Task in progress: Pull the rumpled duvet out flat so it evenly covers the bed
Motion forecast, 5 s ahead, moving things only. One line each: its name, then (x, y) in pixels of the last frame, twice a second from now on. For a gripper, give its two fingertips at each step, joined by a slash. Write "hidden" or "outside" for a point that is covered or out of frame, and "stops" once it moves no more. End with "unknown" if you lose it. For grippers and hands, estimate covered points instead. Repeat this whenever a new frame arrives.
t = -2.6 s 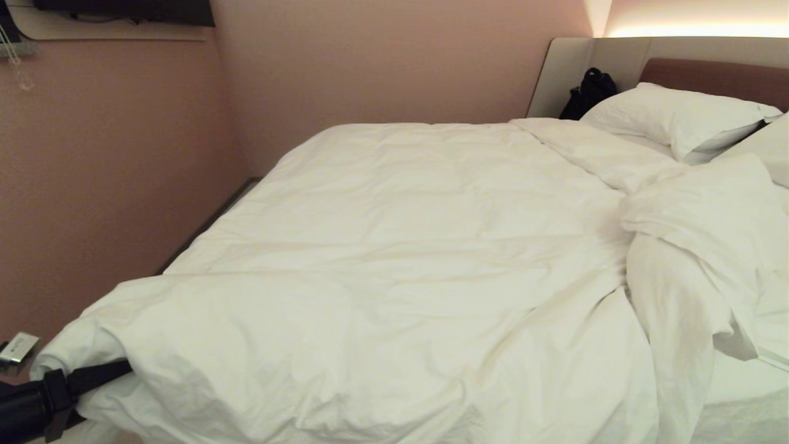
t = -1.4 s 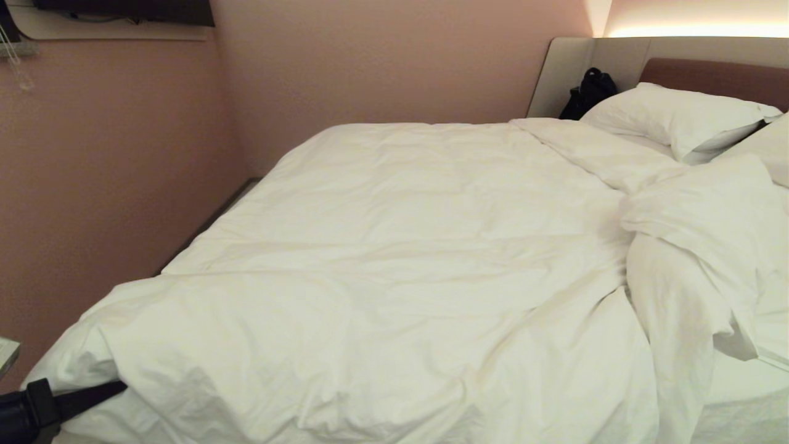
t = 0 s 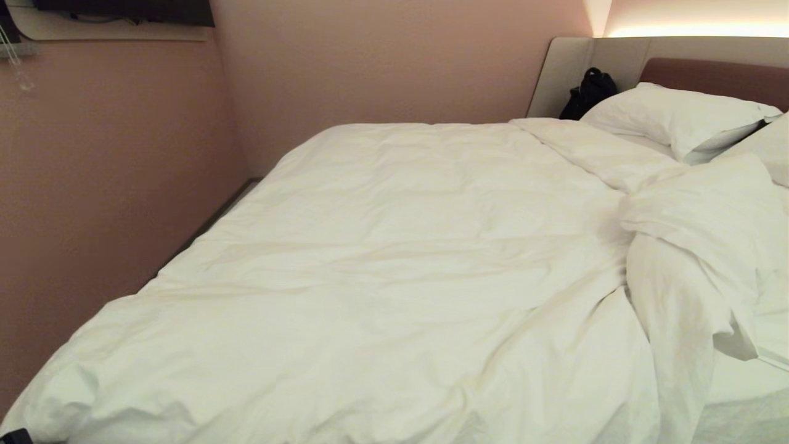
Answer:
left gripper: (67, 442)/(60, 437) outside outside outside outside (34, 375)/(2, 385) (47, 358)/(2, 409) (86, 389)/(84, 409) (121, 422)/(117, 432) (137, 436)/(133, 441) (128, 425)/(124, 433)

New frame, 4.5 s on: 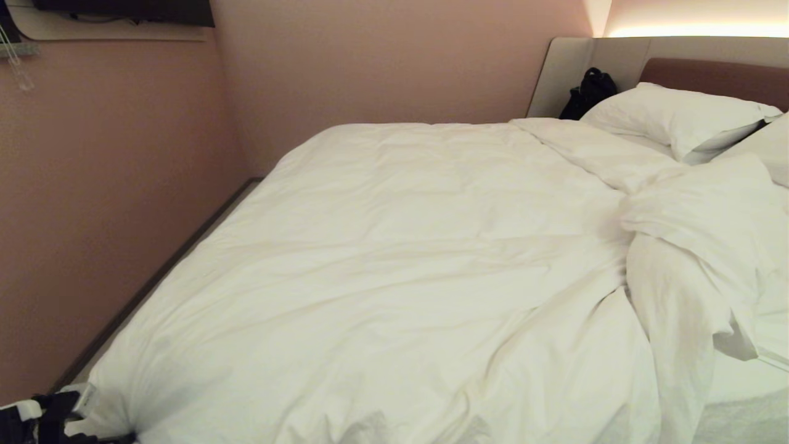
left gripper: (138, 437)/(134, 442) (128, 424)/(123, 432) (81, 370)/(89, 405) (11, 355)/(5, 393) outside outside outside outside outside outside outside

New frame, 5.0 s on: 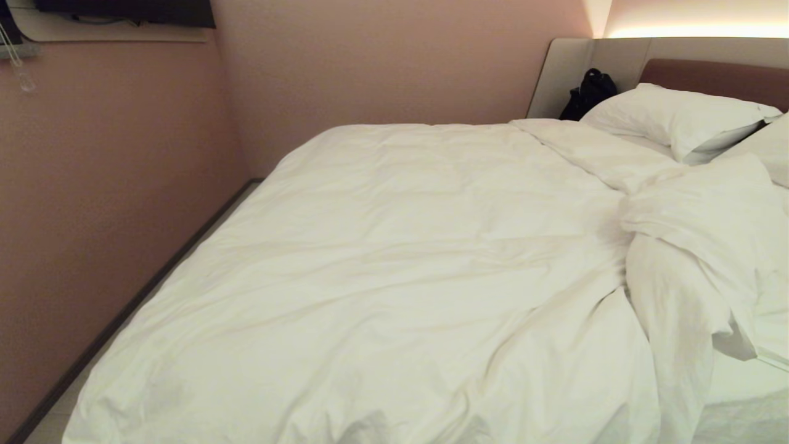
white duvet: (425, 297) (425, 297) (425, 297) (425, 297) (424, 294) (422, 287) (404, 285) (378, 284) (352, 284) (318, 281) (285, 279)

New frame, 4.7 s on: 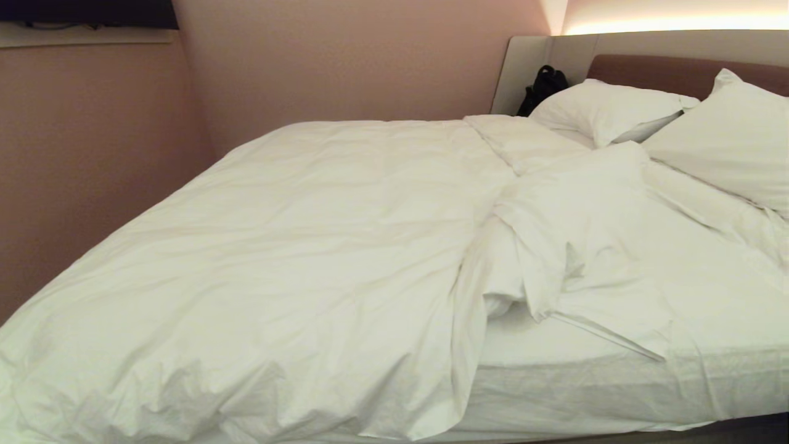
white duvet: (301, 280) (272, 278) (250, 274) stops

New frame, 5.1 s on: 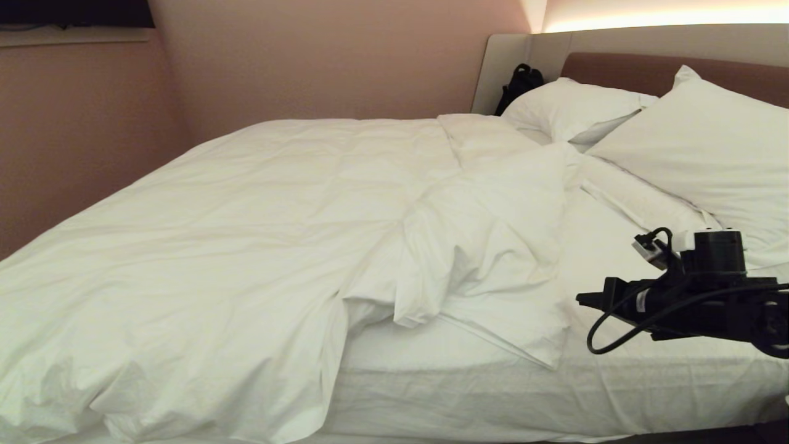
white duvet: (249, 274) (249, 274) (249, 274) (249, 274) (249, 274) (249, 274) (250, 274) (258, 274) (288, 274) (319, 283) (350, 293)
right gripper: (579, 303)/(577, 297) (563, 308)/(561, 303) (546, 311)/(545, 307) (529, 303)/(528, 300) (517, 299)/(517, 296) (514, 299)/(514, 296) (524, 301)/(524, 298) (547, 294)/(547, 291) (615, 257)/(615, 254) (659, 281)/(660, 277) (725, 308)/(726, 304)

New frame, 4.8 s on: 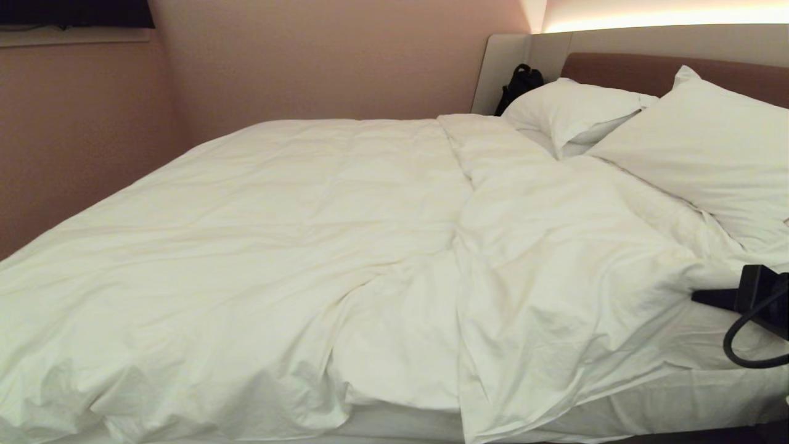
white duvet: (340, 290) (363, 297) (372, 300) (380, 302) stops
right gripper: (690, 297)/(692, 294) (771, 323)/(772, 318) outside outside outside outside outside outside outside outside outside

